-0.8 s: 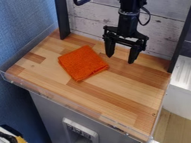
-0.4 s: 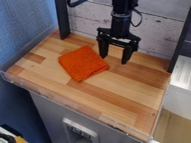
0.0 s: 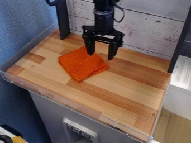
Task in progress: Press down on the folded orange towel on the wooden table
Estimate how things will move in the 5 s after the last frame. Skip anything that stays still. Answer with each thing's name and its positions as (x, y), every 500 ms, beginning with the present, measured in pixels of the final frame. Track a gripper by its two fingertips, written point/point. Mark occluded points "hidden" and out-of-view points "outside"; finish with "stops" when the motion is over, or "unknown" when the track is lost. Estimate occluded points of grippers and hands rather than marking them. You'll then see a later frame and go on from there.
black robot gripper: (91, 55)/(110, 60) (86, 54)/(103, 58) (81, 53)/(97, 56) (81, 57)/(90, 59) (82, 64)/(85, 64) (78, 69)/(81, 69) (75, 67)/(80, 68) (70, 58)/(82, 61) (68, 52)/(85, 56) (69, 52)/(87, 57) (70, 52)/(88, 58)

